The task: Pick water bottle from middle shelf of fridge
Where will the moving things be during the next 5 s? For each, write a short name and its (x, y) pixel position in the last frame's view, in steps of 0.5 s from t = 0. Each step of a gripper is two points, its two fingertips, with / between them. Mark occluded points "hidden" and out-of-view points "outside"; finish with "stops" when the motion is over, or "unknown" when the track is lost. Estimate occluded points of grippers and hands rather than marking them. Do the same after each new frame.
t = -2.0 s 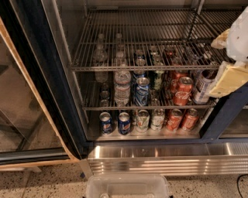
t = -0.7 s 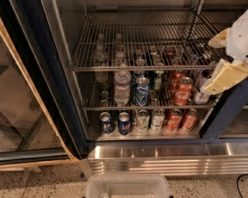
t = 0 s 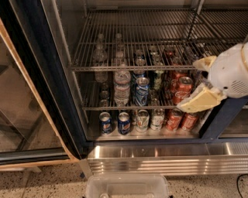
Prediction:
robot gripper: (177, 106)/(193, 64) (158, 99)/(178, 61) (154, 92)/(177, 55) (135, 93)/(161, 59) (112, 93)/(142, 67) (107, 92)/(137, 65) (102, 90)/(133, 63) (93, 96)/(123, 69) (96, 104)/(127, 80) (90, 103)/(123, 79) (84, 102)/(118, 78)

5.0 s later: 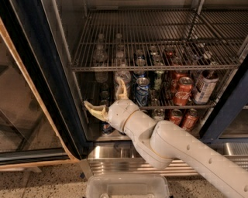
robot gripper: (84, 102)/(118, 78) (76, 101)/(110, 77) (66, 98)/(100, 77) (65, 95)/(102, 76) (68, 94)/(105, 78) (66, 95)/(104, 78) (66, 94)/(105, 79) (67, 95)/(106, 80) (70, 98)/(109, 84) (78, 97)/(104, 87) (80, 97)/(105, 89)

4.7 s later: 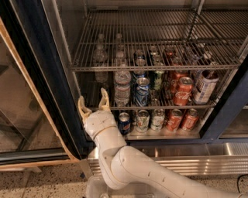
robot gripper: (81, 97)/(103, 89) (80, 97)/(106, 89) (79, 98)/(109, 89) (82, 96)/(108, 88) (85, 93)/(108, 86) (88, 89)/(108, 83) (85, 86)/(105, 80) (81, 84)/(101, 78) (80, 82)/(100, 76) (82, 78)/(103, 73) (84, 74)/(105, 70)

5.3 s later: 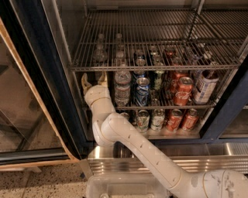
robot gripper: (85, 73)/(105, 70) (86, 73)/(104, 70) (86, 72)/(104, 69) (86, 70)/(104, 67) (85, 68)/(105, 65) (84, 67)/(106, 64) (81, 68)/(108, 65) (82, 68)/(109, 65) (83, 67)/(110, 64) (85, 66)/(111, 63) (88, 64)/(111, 61)

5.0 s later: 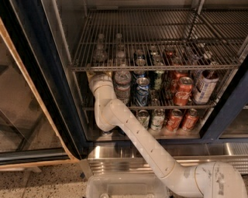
robot gripper: (88, 64)/(111, 61) (88, 63)/(110, 59) (87, 63)/(109, 60) (86, 64)/(108, 60) (86, 64)/(107, 60) (86, 64)/(107, 60) (87, 63)/(107, 60) (88, 63)/(107, 60) (90, 62)/(106, 60) (93, 61)/(106, 60) (90, 61)/(108, 60)

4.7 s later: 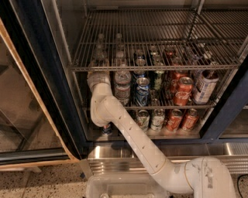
robot gripper: (93, 61)/(106, 60) (89, 62)/(110, 60) (88, 62)/(110, 60) (90, 61)/(109, 60) (91, 61)/(109, 59) (91, 60)/(110, 58) (91, 60)/(110, 58) (92, 60)/(110, 58) stops

